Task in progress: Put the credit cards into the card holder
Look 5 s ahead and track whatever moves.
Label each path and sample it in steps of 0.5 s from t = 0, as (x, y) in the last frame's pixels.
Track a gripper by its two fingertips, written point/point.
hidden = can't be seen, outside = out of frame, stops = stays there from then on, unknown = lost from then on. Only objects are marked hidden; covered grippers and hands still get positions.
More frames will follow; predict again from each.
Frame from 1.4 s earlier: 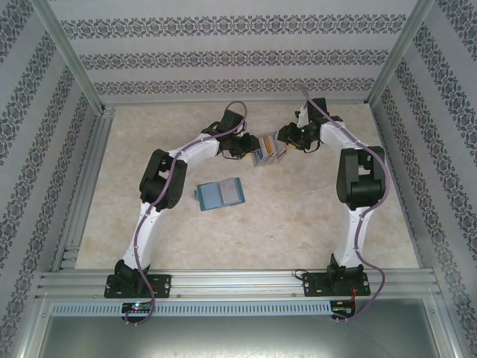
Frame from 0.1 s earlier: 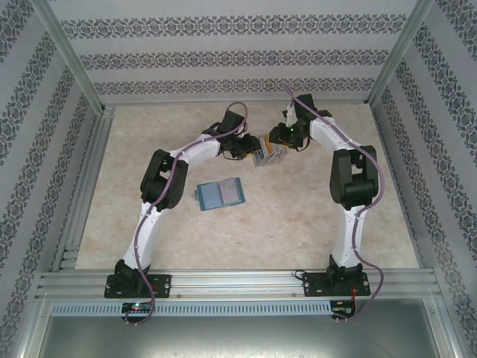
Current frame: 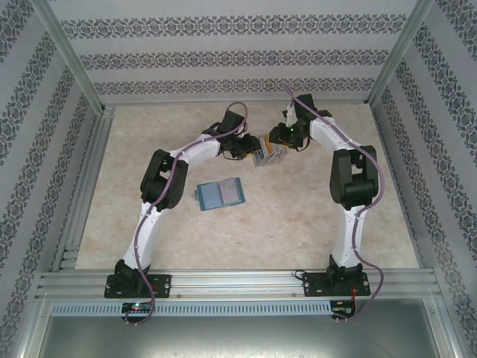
white card with black stripe: (279, 144) (279, 144) (279, 144) (279, 144) (279, 144) (279, 144) (279, 143) (281, 140) (283, 139) (275, 144) (263, 150)
robot's right gripper: (271, 141)/(280, 144) (271, 138)/(280, 141) (277, 139)/(280, 140) (279, 139)/(283, 140) (275, 140)/(284, 143) (270, 141)/(279, 143) (273, 140)/(279, 141) (281, 136)/(283, 137) (285, 133)/(286, 133) (277, 147)/(278, 147) (267, 151)/(267, 152)

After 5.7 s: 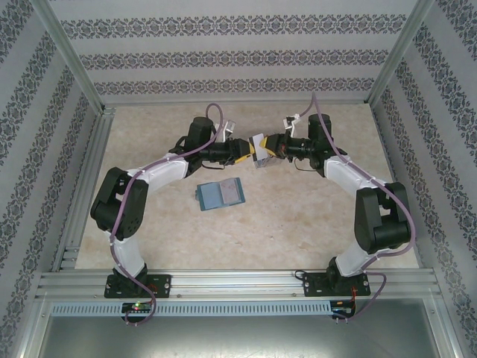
white card with black stripe: (258, 147) (255, 150) (225, 175) (217, 187) (217, 193) (218, 193) (219, 192) (221, 192) (222, 192) (224, 192) (226, 191)
robot's left gripper: (250, 154)/(254, 151) (251, 149)/(251, 149) (224, 172)/(224, 171) (209, 189)/(210, 189) (211, 193)/(211, 193) (213, 191)/(213, 191) (213, 191)/(213, 191) (214, 191)/(214, 191) (216, 193)/(216, 193) (218, 193)/(218, 193) (220, 191)/(220, 191)
robot's right gripper: (260, 145)/(261, 145) (258, 147)/(259, 148) (244, 168)/(249, 171) (234, 187)/(239, 189) (235, 188)/(240, 190) stops

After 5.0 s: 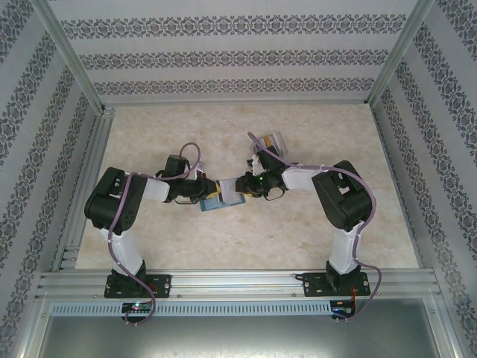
robot's left gripper: (220, 191)/(220, 191) (222, 192)/(224, 190) (218, 193)/(224, 190) (213, 191)/(219, 188) (219, 190)/(219, 190) (220, 193)/(220, 193) (225, 192)/(226, 191) (224, 194)/(230, 191) (214, 196)/(225, 194) (210, 194)/(224, 194) (211, 199)/(226, 200)

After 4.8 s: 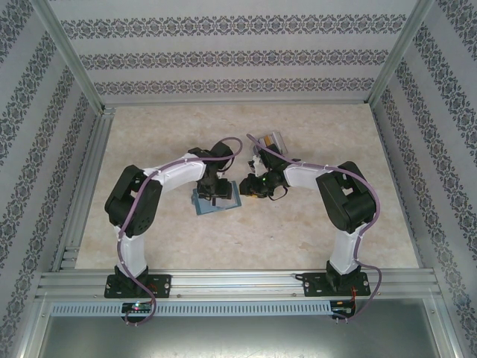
white card with black stripe: (220, 197) (220, 197) (221, 197) (221, 197) (223, 197) (225, 197) (228, 195) stops
robot's left gripper: (211, 198)/(225, 198) (212, 196)/(228, 199) (206, 195)/(226, 200) (189, 193)/(205, 188) (191, 199)/(197, 196) (193, 201)/(193, 201) (192, 200)/(193, 200) (192, 200)/(192, 200) (189, 198)/(197, 194) (192, 192)/(200, 188) (194, 191)/(202, 187)
robot's right gripper: (241, 193)/(246, 195) (240, 193)/(246, 194) (240, 193)/(246, 194) (236, 187)/(242, 187) (208, 194)/(214, 193) (203, 198)/(209, 196) (214, 200)/(220, 199) (223, 198)/(230, 196) (226, 187)/(233, 185) (247, 169)/(254, 169) (276, 138)/(284, 139)

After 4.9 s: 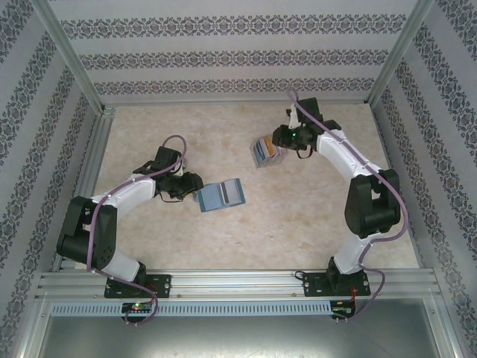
pinkish card with black stripe: (277, 145) (277, 145) (277, 145) (277, 145) (278, 145) (278, 144) (279, 142) (280, 139) (275, 148) (269, 157) (256, 168)
robot's right gripper: (274, 141)/(281, 142) (274, 138)/(281, 140) (274, 139)/(281, 140) (273, 142)/(280, 143) (273, 142)/(279, 143) (272, 140)/(279, 141) (275, 137)/(279, 138) (281, 135)/(282, 135) (284, 131)/(285, 132) (266, 152)/(268, 152) (242, 175)/(244, 175)

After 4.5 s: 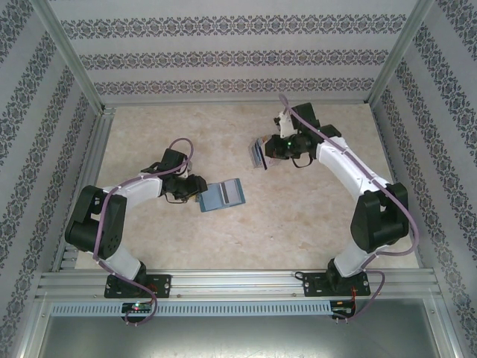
pinkish card with black stripe: (269, 157) (256, 168) (242, 180) (231, 189) (232, 193) stops
robot's right gripper: (266, 152)/(267, 153) (242, 175)/(243, 175) (234, 183)/(235, 183) (231, 185)/(232, 186) (230, 191)/(231, 191) stops

